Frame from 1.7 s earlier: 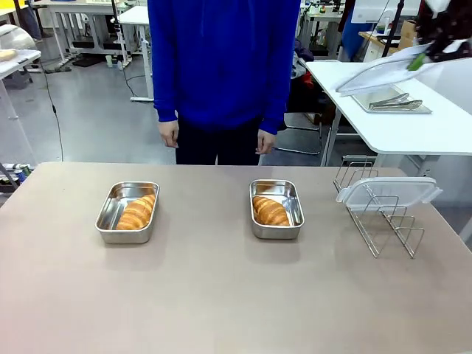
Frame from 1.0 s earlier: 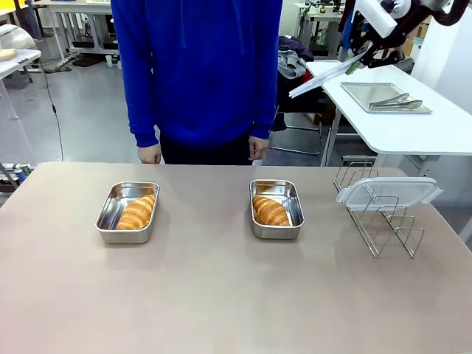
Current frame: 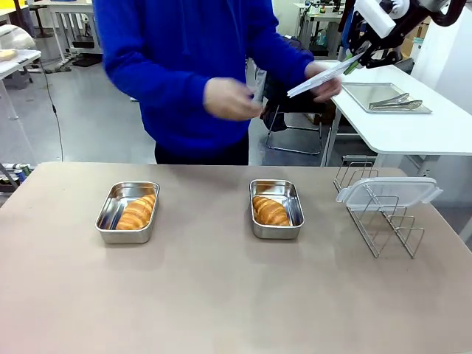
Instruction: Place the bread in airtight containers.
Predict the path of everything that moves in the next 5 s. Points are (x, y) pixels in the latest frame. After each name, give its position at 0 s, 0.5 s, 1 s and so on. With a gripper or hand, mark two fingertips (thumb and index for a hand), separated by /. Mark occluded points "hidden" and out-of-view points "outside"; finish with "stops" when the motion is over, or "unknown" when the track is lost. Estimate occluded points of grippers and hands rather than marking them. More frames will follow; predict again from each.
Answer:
translucent plastic lid: (328, 74) (329, 74) (330, 74) (305, 82) (263, 96) (221, 109) (175, 156) (129, 204) stops
human hand on the left: (254, 94)/(263, 110) (297, 83)/(306, 91) (306, 80)/(315, 87) (281, 86)/(289, 95) (240, 98)/(245, 110) (199, 109)/(202, 125) (153, 154)/(146, 168) (106, 198)/(90, 211) (105, 199)/(90, 213) (105, 201)/(88, 210) (107, 200)/(95, 209)
human hand on the right: (313, 70)/(316, 98) (339, 63)/(329, 82) (343, 61)/(332, 79) (318, 72)/(312, 90) (279, 92)/(278, 108) (239, 112)/(244, 126) (198, 155)/(205, 167) (156, 197)/(167, 209) (155, 200)/(166, 212) (154, 201)/(166, 215) (153, 200)/(159, 211)
robot's right gripper: (342, 68)/(346, 72) (342, 68)/(346, 73) (343, 68)/(346, 73) (340, 54)/(359, 79) (380, 24)/(387, 53) (441, 65)/(450, 88) (455, 85)/(465, 104) (454, 87)/(464, 105) (454, 87)/(464, 105) (429, 119)/(446, 142) (398, 152)/(414, 178)

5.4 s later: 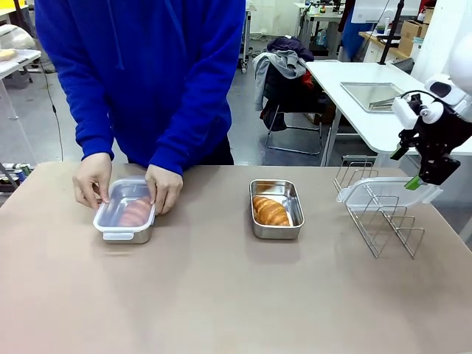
translucent plastic lid: (389, 193) (389, 193) (389, 192) (389, 190) (381, 158) (366, 108) (332, 88) (306, 100) stops
human hand on the left: (107, 201)/(97, 209) (124, 182)/(116, 189) (127, 181)/(118, 190) (128, 179)/(119, 190) (132, 174)/(124, 184) (137, 166)/(131, 174) (142, 162)/(137, 169) (156, 162)/(150, 167) (199, 138)/(201, 148) (271, 113)/(276, 123) (284, 109)/(290, 118)
human hand on the right: (152, 201)/(157, 212) (124, 212)/(120, 223) (119, 219)/(115, 232) (116, 221)/(113, 236) (149, 199)/(146, 211) (205, 161)/(202, 169) (242, 140)/(240, 145) (253, 147)/(251, 152) (289, 113)/(285, 129) (321, 79)/(317, 97) (326, 75)/(324, 92)
robot's right gripper: (394, 161)/(407, 188) (387, 183)/(391, 191) (389, 181)/(393, 190) (393, 184)/(395, 188) (404, 159)/(406, 163) (421, 73)/(422, 79) (339, 77)/(342, 83) (318, 94)/(321, 99) stops

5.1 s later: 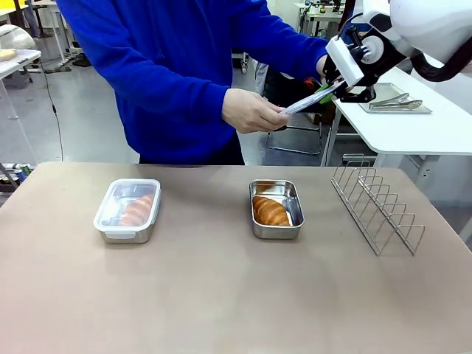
translucent plastic lid: (308, 100) (310, 99) (309, 100) (302, 121) (291, 155) (281, 189) (277, 202) stops
human hand on the left: (284, 109)/(290, 118) (284, 107)/(289, 116) (283, 104)/(288, 117) (276, 121)/(277, 136) (266, 152)/(261, 165) (256, 182)/(245, 194) (254, 198)/(247, 211) (262, 203)/(256, 226) (270, 193)/(272, 222) (206, 164)/(205, 178) (181, 154)/(179, 162)
human hand on the right: (326, 75)/(324, 91) (327, 76)/(325, 92) (326, 83)/(323, 97) (320, 109)/(319, 121) (311, 144)/(316, 155) (302, 179)/(312, 189) (294, 193)/(305, 205) (286, 185)/(300, 199) (274, 173)/(282, 187) outside (246, 142)/(245, 148)
robot's right gripper: (318, 95)/(321, 101) (317, 92)/(323, 103) (327, 66)/(342, 99) (381, 35)/(384, 71) (449, 103)/(454, 124) (456, 120)/(459, 138) stops

